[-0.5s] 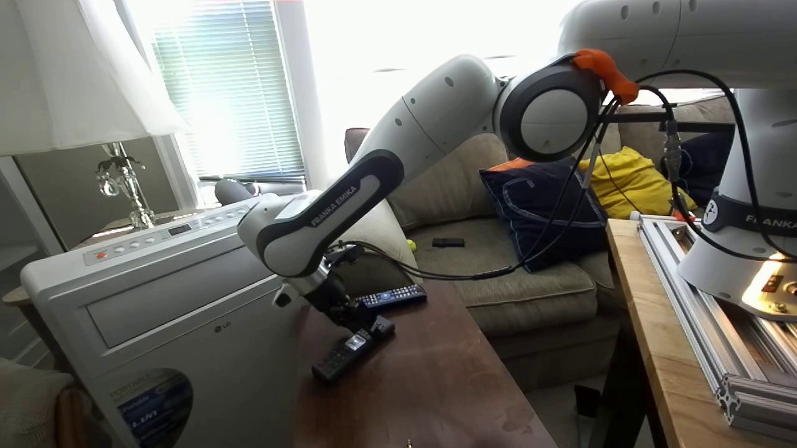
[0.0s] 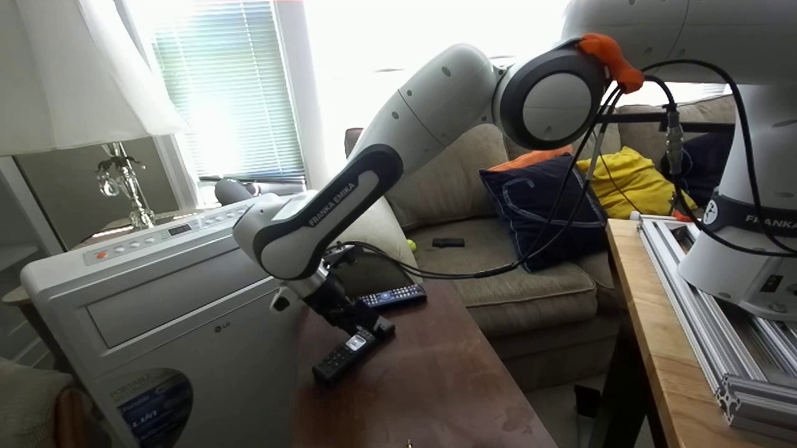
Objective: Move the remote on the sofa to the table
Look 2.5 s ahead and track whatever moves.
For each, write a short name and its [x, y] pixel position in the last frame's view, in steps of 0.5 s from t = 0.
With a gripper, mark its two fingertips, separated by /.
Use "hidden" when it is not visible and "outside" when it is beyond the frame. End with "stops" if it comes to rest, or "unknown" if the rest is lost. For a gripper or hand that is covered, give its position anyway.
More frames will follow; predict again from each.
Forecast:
gripper: [359, 333]/[382, 335] [299, 294]/[327, 300] [262, 236]/[287, 247] [302, 188]/[311, 202] [341, 172]/[342, 185] [364, 164]/[364, 177]

